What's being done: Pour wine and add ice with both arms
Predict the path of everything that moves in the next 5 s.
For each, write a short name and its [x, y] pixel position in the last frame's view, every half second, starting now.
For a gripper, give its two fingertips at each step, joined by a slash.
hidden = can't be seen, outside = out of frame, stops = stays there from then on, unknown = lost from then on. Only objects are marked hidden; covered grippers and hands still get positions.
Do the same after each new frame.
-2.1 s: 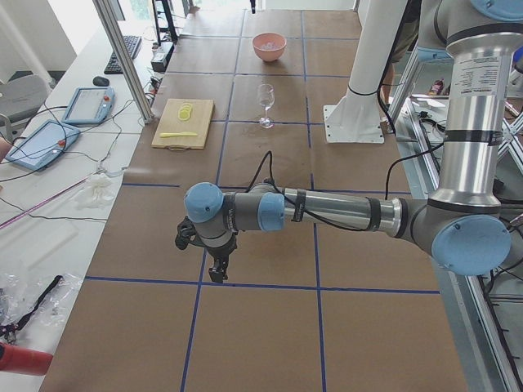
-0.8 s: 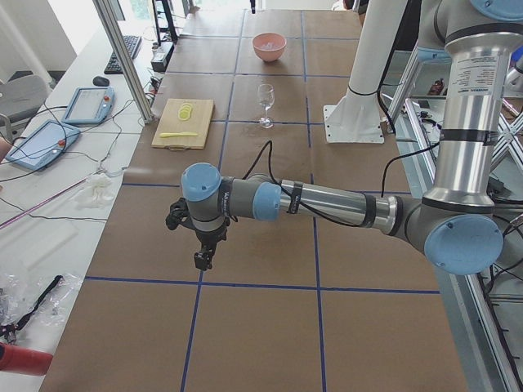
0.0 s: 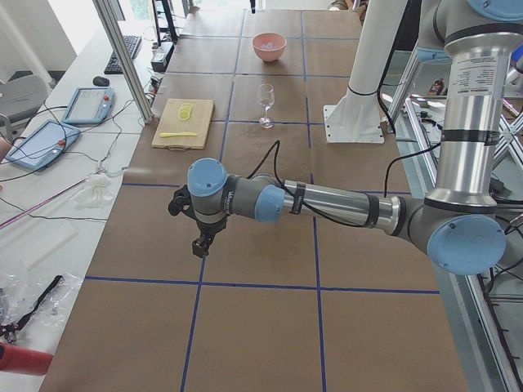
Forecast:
robot's left gripper: [206, 252]/[222, 228] [208, 225]/[227, 205] [224, 220]/[241, 204] [251, 227]/[264, 208] [261, 231]/[270, 210] [270, 227]/[277, 207] [278, 216]/[285, 198] [277, 204]/[283, 187] [272, 203]/[277, 186] [272, 203]/[277, 186] [268, 204]/[272, 188]

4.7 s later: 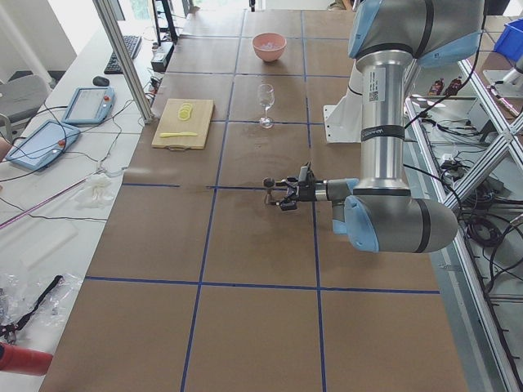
steel jigger: [269, 190] [269, 190] [269, 190] [269, 190] [265, 178] [261, 165] [258, 151] [259, 132] [260, 114] [261, 98] [261, 93]
robot's left gripper: [271, 202]/[275, 185] [266, 205]/[270, 189] [263, 203]/[267, 188] [262, 198]/[264, 192] [259, 193]/[260, 189] [256, 181]/[257, 177] [253, 153]/[254, 150] [253, 129]/[255, 126] [256, 112]/[258, 110] [254, 100]/[256, 99] [256, 96]/[259, 96]

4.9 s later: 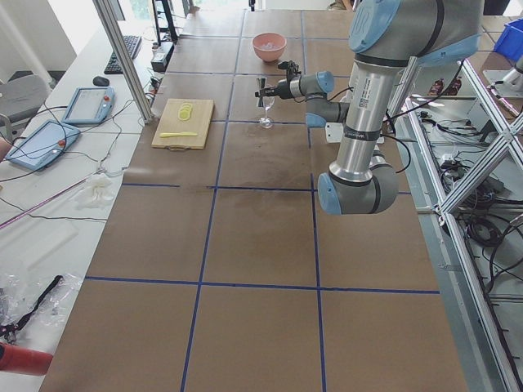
steel jigger: [261, 93] [261, 93] [260, 93] [260, 92] [259, 92] [259, 91] [259, 90] [257, 89] [252, 85] [249, 101] [253, 129]
robot's left gripper: [256, 96]/[259, 95] [258, 96]/[262, 97] [256, 96]/[259, 97] [256, 96]/[259, 98] [255, 96]/[259, 99] [255, 95]/[258, 99] [254, 94]/[258, 97] [254, 93]/[257, 97] [248, 89]/[251, 93] [245, 105]/[248, 106] [248, 131]/[252, 131]

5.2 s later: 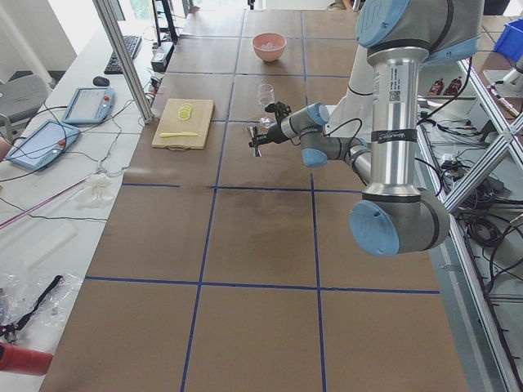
steel jigger: [254, 142] [252, 163] [249, 184] [253, 187] [260, 185] [266, 184] [267, 183] [267, 182] [268, 185] stops
robot's left gripper: [250, 146]/[253, 145] [246, 179]/[249, 177] [244, 192]/[246, 188] [254, 191]/[256, 186] [262, 190]/[263, 185] [263, 190]/[265, 186] [261, 188]/[263, 184] [263, 186]/[264, 182] [263, 190]/[264, 186] stops

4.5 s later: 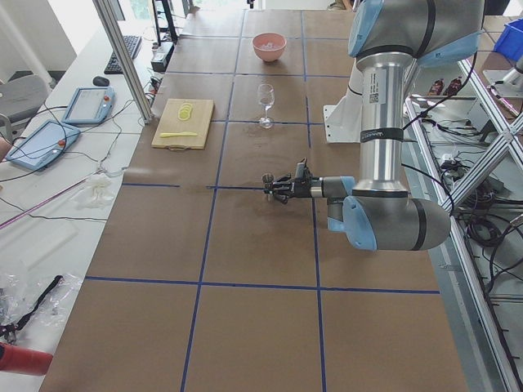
robot's left gripper: [264, 191]/[265, 187] [264, 192]/[266, 188] [265, 194]/[266, 189] [268, 199]/[273, 182] [271, 200]/[279, 185] [277, 214]/[289, 202] [274, 236]/[289, 224] [254, 245]/[271, 232] [239, 245]/[255, 229] stops
robot's right gripper: [253, 11]/[250, 6] [253, 11]/[250, 6] [253, 11]/[250, 6] [253, 11]/[250, 6] [253, 11]/[250, 6] [255, 11]/[253, 6] [262, 19]/[260, 14] [268, 35]/[269, 28] [268, 45]/[271, 38] [268, 49]/[271, 43] [270, 48]/[270, 46]

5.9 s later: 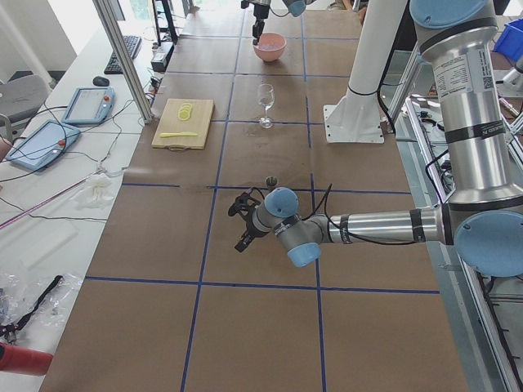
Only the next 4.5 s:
clear ice cube: [255, 46] [259, 61] [262, 75] [264, 80] [265, 88] [265, 98] stops
robot's left gripper: [239, 246]/[254, 228] [239, 246]/[253, 227] [239, 245]/[252, 226] [239, 243]/[252, 224] [239, 243]/[252, 224] [240, 243]/[253, 223] [245, 243]/[257, 223] [216, 243]/[230, 224] [186, 241]/[203, 222] [207, 257]/[222, 234]
robot's right gripper: [255, 47]/[257, 46] [256, 66]/[258, 65] [261, 78]/[263, 77] [264, 80]/[266, 80] [262, 81]/[267, 79] [254, 59]/[262, 57] [251, 37]/[257, 34] [247, 21]/[250, 15] [246, 9]/[246, 3] [249, 7]/[248, 1]

